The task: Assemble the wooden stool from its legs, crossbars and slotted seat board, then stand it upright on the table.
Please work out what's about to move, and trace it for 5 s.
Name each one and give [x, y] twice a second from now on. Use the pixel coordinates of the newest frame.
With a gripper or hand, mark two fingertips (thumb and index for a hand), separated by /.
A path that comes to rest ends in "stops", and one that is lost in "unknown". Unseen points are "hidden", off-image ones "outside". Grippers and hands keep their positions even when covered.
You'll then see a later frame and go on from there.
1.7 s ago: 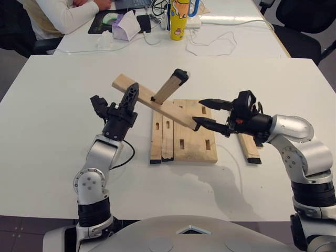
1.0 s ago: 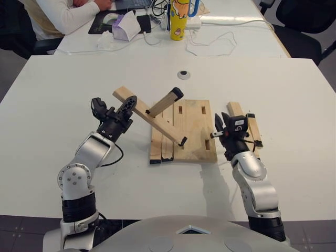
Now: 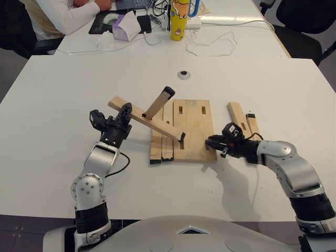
slotted wooden seat board: [194, 130] [190, 120] [186, 113] [185, 112] [182, 114] [180, 114] [179, 115] [176, 115] [174, 114] stops
wooden leg with black tip: [146, 119] [145, 114] [143, 109] [141, 103] [138, 104] [133, 104] [140, 98] [148, 98] [140, 96] stops
short wooden crossbar with black ends: [159, 103] [158, 98] [158, 93] [159, 91] [159, 93] [155, 96] [168, 100] [175, 108] [168, 105] [167, 109] [167, 110]
wooden leg with black tip: [157, 133] [153, 133] [150, 132] [149, 132] [144, 131] [142, 130] [137, 128] [136, 127] [131, 124] stops
wooden leg with black tip: [168, 131] [164, 131] [160, 131] [160, 131] [155, 130] [153, 129] [148, 128] [146, 127] [143, 125] stops
left gripper: [126, 107]/[130, 103] [125, 103]/[129, 98] [124, 98]/[128, 93] [123, 92]/[128, 88] [121, 92]/[125, 88] [116, 93]/[121, 89] [126, 84]/[135, 81] [136, 85]/[149, 83] [128, 83]/[141, 82] [123, 61]/[136, 62] [85, 27]/[99, 27]
right gripper: [205, 141]/[208, 137] [200, 131]/[203, 128] [196, 124]/[199, 120] [195, 123]/[198, 120] [192, 125]/[195, 121] [189, 127]/[192, 123] [185, 130]/[188, 126] [182, 133]/[185, 129] [188, 140]/[192, 137] [189, 140]/[193, 137] [208, 117]/[213, 114]
hand on the left: [109, 2]/[111, 6] [109, 2]/[111, 5] [108, 2]/[111, 5] [107, 2]/[110, 5] [103, 2]/[106, 4] [102, 2]/[105, 4] [102, 2]/[105, 4] [102, 2]/[104, 4] [104, 1]/[107, 2] stops

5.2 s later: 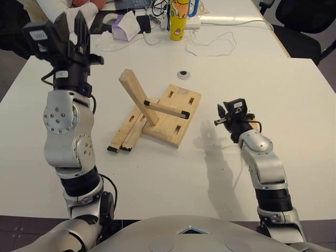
wooden leg with black tip: [140, 98] [141, 98] [141, 98] [141, 98] [141, 98] [141, 98] [141, 98] [141, 98] [141, 98] [150, 103] [151, 103]
short wooden crossbar with black ends: [167, 110] [168, 109] [169, 109] [169, 109] [169, 109] [169, 109] [169, 109] [169, 109] [169, 109] [180, 115] [181, 115]
wooden leg with black tip: [129, 124] [129, 124] [130, 124] [128, 123] [122, 119] [119, 115] [126, 120] [125, 115] [103, 22] [164, 35] [167, 36]
left gripper: [65, 12]/[80, 11] [99, 95]/[111, 96] [123, 128]/[135, 132] [119, 126]/[133, 130] [109, 126]/[123, 131] [107, 122]/[121, 127] [114, 126]/[126, 131] [114, 122]/[125, 127] [90, 39]/[111, 45] [143, 47]/[161, 63] [145, 48]/[163, 66]
right gripper: [218, 104]/[224, 102] [218, 89]/[225, 86] [216, 86]/[222, 83] [215, 92]/[221, 89] [216, 94]/[222, 92] [217, 92]/[223, 90] [218, 90]/[224, 88] [218, 89]/[224, 87] [220, 32]/[227, 31] [196, 0]/[205, 0] [202, 0]/[211, 0]

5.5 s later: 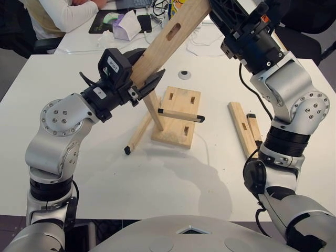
slotted wooden seat board: [177, 117] [179, 116] [181, 116] [184, 115] [188, 115] [190, 115] [189, 116] [187, 116] [189, 115] stops
wooden leg with black tip: [152, 103] [156, 104] [161, 105] [166, 106] [173, 108] [177, 110] [171, 110] [169, 110] [172, 110] [176, 109] [180, 110]
short wooden crossbar with black ends: [181, 115] [185, 115] [189, 114] [193, 113] [200, 112] [204, 112] [199, 113] [197, 113] [200, 113] [204, 112] [207, 111]
wooden leg with black tip: [169, 38] [195, 44] [221, 50] [247, 56] [249, 75] [251, 89] [247, 90] [242, 108] [244, 105] [247, 103] [250, 102]
left gripper: [146, 49]/[165, 69] [148, 66]/[165, 84] [150, 83]/[164, 99] [152, 100]/[163, 113] [155, 99]/[166, 112] [154, 100]/[167, 111] [144, 104]/[158, 111] [142, 103]/[156, 110] [143, 103]/[156, 110] [144, 102]/[158, 110] [146, 98]/[160, 106]
right gripper: [207, 0]/[216, 0] [226, 10]/[235, 11] [245, 20]/[253, 22] [264, 29]/[271, 33] [266, 50]/[274, 52] [268, 66]/[276, 66] [267, 66]/[274, 68] [263, 87]/[271, 89] [264, 83]/[272, 86] [268, 84]/[275, 88] [271, 84]/[278, 89]

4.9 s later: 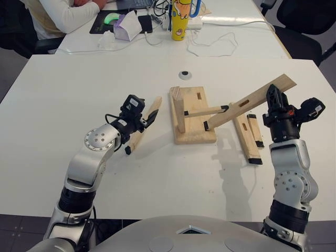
slotted wooden seat board: [192, 114] [193, 116] [193, 117] [193, 117] [192, 117] [192, 117] [191, 117] [188, 118] [186, 117] stops
wooden leg with black tip: [180, 109] [183, 112] [187, 115] [188, 116] [187, 116] [187, 115] [184, 115] [178, 118] stops
short wooden crossbar with black ends: [206, 111] [209, 112] [212, 113] [212, 113] [211, 112] [211, 112] [209, 112] [203, 111] [200, 108] stops
wooden leg with black tip: [250, 102] [249, 101] [248, 100] [247, 99] [245, 98] [245, 98] [243, 98] [236, 97] [229, 92] [226, 91] [225, 91]
left gripper: [145, 101]/[159, 109] [151, 84]/[167, 92] [158, 66]/[175, 75] [167, 67]/[183, 78] [177, 81]/[192, 96] [183, 92]/[196, 107] [180, 94]/[194, 108] [170, 99]/[184, 111] stops
right gripper: [272, 85]/[278, 89] [267, 83]/[277, 87] [262, 82]/[275, 85] [259, 81]/[274, 84] [258, 80]/[272, 83] [257, 80]/[272, 83] [254, 80]/[269, 83] [244, 81]/[260, 82] [235, 74]/[251, 74] [230, 72]/[247, 70] [229, 74]/[245, 72]
hand on the left: [104, 1]/[107, 2] [104, 1]/[106, 3] [103, 1]/[106, 3] [103, 1]/[106, 3] [103, 1]/[106, 3] [102, 1]/[105, 3] [102, 1]/[105, 3] [107, 2]/[110, 4] [109, 3]/[113, 8] [110, 6]/[113, 11] [110, 6]/[113, 12]
hand on the right: [75, 1]/[76, 5] [74, 1]/[76, 6] [74, 2]/[75, 6] [73, 2]/[75, 7] [73, 3]/[74, 7] [72, 3]/[74, 7] [72, 3]/[74, 7] [75, 9]/[77, 16] stops

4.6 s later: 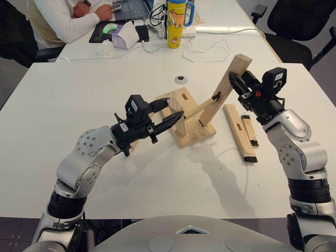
slotted wooden seat board: [186, 117] [185, 117] [185, 116] [188, 113] [186, 109] [181, 106] [177, 103] [173, 100] [169, 109] [169, 118] [177, 122]
wooden leg with black tip: [178, 117] [178, 117] [179, 116] [179, 113] [179, 106] [177, 97] [174, 95] [171, 93] [162, 105] [154, 113] [153, 113]
short wooden crossbar with black ends: [201, 107] [201, 107] [202, 107] [203, 105] [202, 98] [198, 91] [195, 89] [192, 87] [185, 99] [181, 111] [183, 120]
wooden leg with black tip: [225, 91] [225, 91] [227, 93] [228, 89] [226, 83] [221, 78] [217, 75] [214, 73] [209, 85] [208, 99] [216, 115]
wooden leg with black tip: [143, 125] [143, 125] [143, 125] [143, 125] [142, 127] [140, 128] [140, 127] [139, 127] [135, 129] [132, 130] hidden
left gripper: [170, 98]/[184, 112] [170, 98]/[184, 111] [170, 98]/[184, 111] [170, 95]/[183, 109] [170, 85]/[184, 96] [165, 77]/[179, 86] [153, 85]/[166, 95] [141, 94]/[153, 103] [145, 90]/[158, 95] [147, 85]/[162, 86] [146, 79]/[160, 80]
right gripper: [229, 72]/[246, 70] [229, 74]/[245, 72] [231, 77]/[248, 76] [231, 75]/[248, 73] [222, 88]/[235, 84] [211, 107]/[221, 101] [217, 92]/[229, 89] [223, 78]/[237, 76] [207, 76]/[220, 71] [196, 78]/[207, 72] [197, 91]/[208, 84]
hand on the left: [110, 6]/[113, 12] [110, 6]/[113, 12] [110, 6]/[113, 12] [111, 6]/[114, 12] [111, 5]/[114, 10] [109, 2]/[112, 7] [109, 2]/[112, 6] stops
hand on the right: [75, 9]/[77, 16] [75, 9]/[77, 16] [75, 9]/[77, 16] [76, 9]/[78, 16] [75, 8]/[77, 14] [73, 6]/[75, 12] [72, 4]/[74, 9] [71, 2]/[74, 6] [73, 1]/[75, 5] stops

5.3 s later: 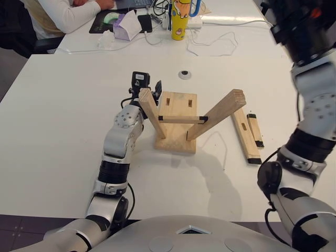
slotted wooden seat board: [177, 122] [177, 121] [178, 121] [179, 120] [179, 120] [179, 120] [177, 116] [175, 109] [172, 102] [172, 100] [173, 100]
wooden leg with black tip: [153, 113] [151, 112] [151, 110] [151, 108] [152, 107] [152, 107] [151, 103] [149, 95] [148, 88] [148, 85] [150, 85]
short wooden crossbar with black ends: [183, 120] [180, 120] [180, 118] [180, 117] [181, 117] [181, 117] [179, 111] [177, 102] [175, 93] [175, 89] [176, 89]
wooden leg with black tip: [216, 115] [214, 117] [214, 116] [213, 115] [213, 114] [213, 114] [211, 108] [208, 98] [204, 87] [204, 83] [205, 82]
left gripper: [146, 79]/[161, 80] [142, 80]/[156, 81] [142, 81]/[156, 82] [142, 81]/[156, 82] [142, 88]/[154, 90] [141, 105]/[149, 107] [140, 106]/[147, 108] [139, 97]/[145, 99] [138, 88]/[144, 89] [137, 81]/[143, 83] [136, 77]/[143, 79]
right gripper: outside [201, 81]/[209, 64] [217, 59]/[227, 49] [233, 37]/[245, 34] [237, 48]/[248, 49] [222, 108]/[229, 107] [213, 123]/[218, 121] [207, 108]/[212, 106] [201, 94]/[207, 91] [204, 83]/[209, 81] [211, 75]/[217, 73]

